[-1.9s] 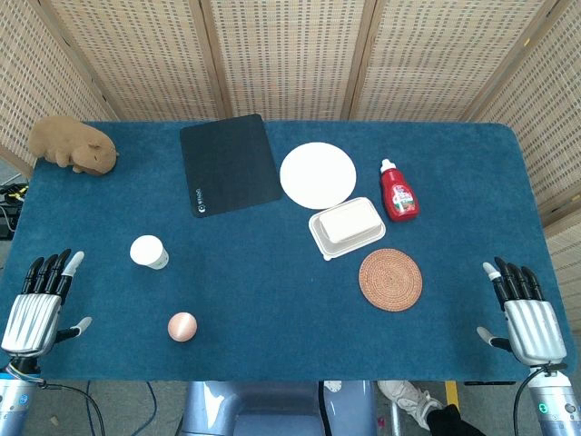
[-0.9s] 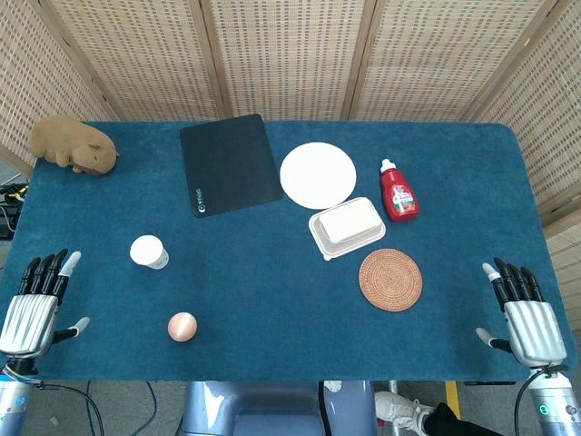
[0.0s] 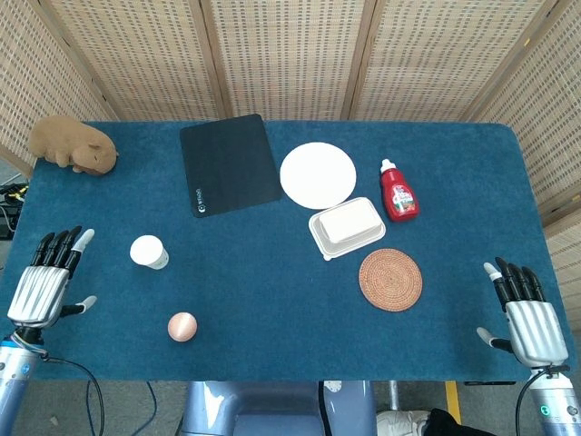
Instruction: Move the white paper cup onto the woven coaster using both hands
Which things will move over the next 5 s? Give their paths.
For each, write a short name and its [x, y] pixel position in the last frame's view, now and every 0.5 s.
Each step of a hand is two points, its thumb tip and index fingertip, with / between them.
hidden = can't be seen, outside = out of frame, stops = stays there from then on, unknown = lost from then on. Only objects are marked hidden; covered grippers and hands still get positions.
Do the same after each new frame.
white paper cup: [149, 252] [149, 252] [149, 252] [149, 252] [149, 255] [163, 251] [211, 247] [271, 271] [290, 276] stops
left robot hand: [95, 298]/[93, 231] [109, 272]/[120, 209] [127, 270]/[143, 211] [142, 270]/[160, 223] [147, 271]/[159, 237] [161, 266]/[171, 234] [207, 262]/[221, 232] [269, 282]/[288, 254] [288, 290]/[307, 261] [285, 294]/[309, 260] [252, 273]/[280, 222]
right robot hand: [478, 329]/[486, 264] [480, 328]/[488, 263] [481, 327]/[491, 263] [481, 328]/[490, 263] [480, 328]/[490, 263] [481, 328]/[490, 262] [484, 327]/[496, 261] [489, 326]/[505, 261] [496, 324]/[514, 259] [497, 323]/[516, 258] [493, 324]/[511, 259]

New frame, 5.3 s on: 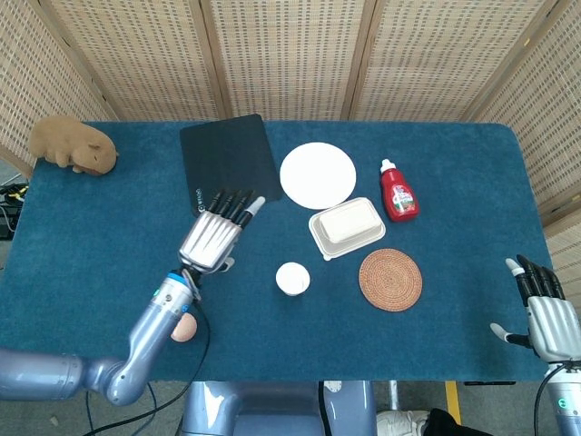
left robot hand: [232, 261]/[263, 199] [139, 278]/[141, 210] [85, 301]/[74, 234] [73, 310]/[60, 243] [69, 308]/[52, 241] [68, 306]/[51, 240] [69, 306]/[51, 240] [70, 306]/[53, 240] [71, 307]/[56, 240] [74, 307]/[60, 241] [77, 307]/[63, 241]
right robot hand: [491, 325]/[507, 260] [480, 328]/[490, 263] [463, 329]/[468, 264] [412, 318]/[407, 253] [348, 312]/[333, 247] [319, 314]/[300, 252] [307, 312]/[288, 255] [299, 309]/[280, 256] [295, 307]/[278, 260] [296, 305]/[282, 265] [298, 305]/[285, 267]

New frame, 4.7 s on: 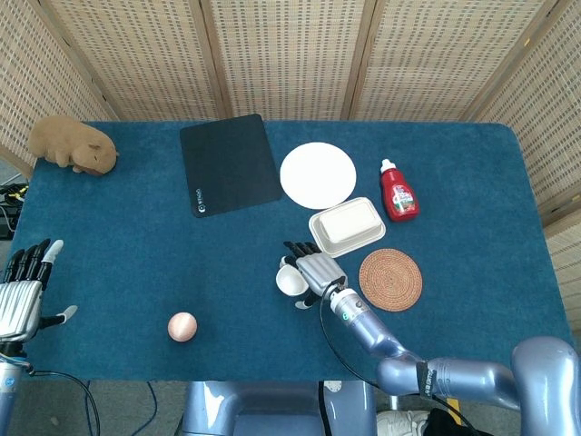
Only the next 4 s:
white paper cup: [292, 280] [295, 287] [304, 286] [335, 279] [375, 280] [382, 278] [388, 272] stops
right robot hand: [297, 304]/[282, 263] [299, 305]/[287, 269] [308, 301]/[297, 267] [340, 294]/[332, 261] [379, 296]/[372, 262] [385, 294]/[379, 260] [390, 291]/[384, 252] [399, 290]/[391, 233] [432, 292]/[434, 232]

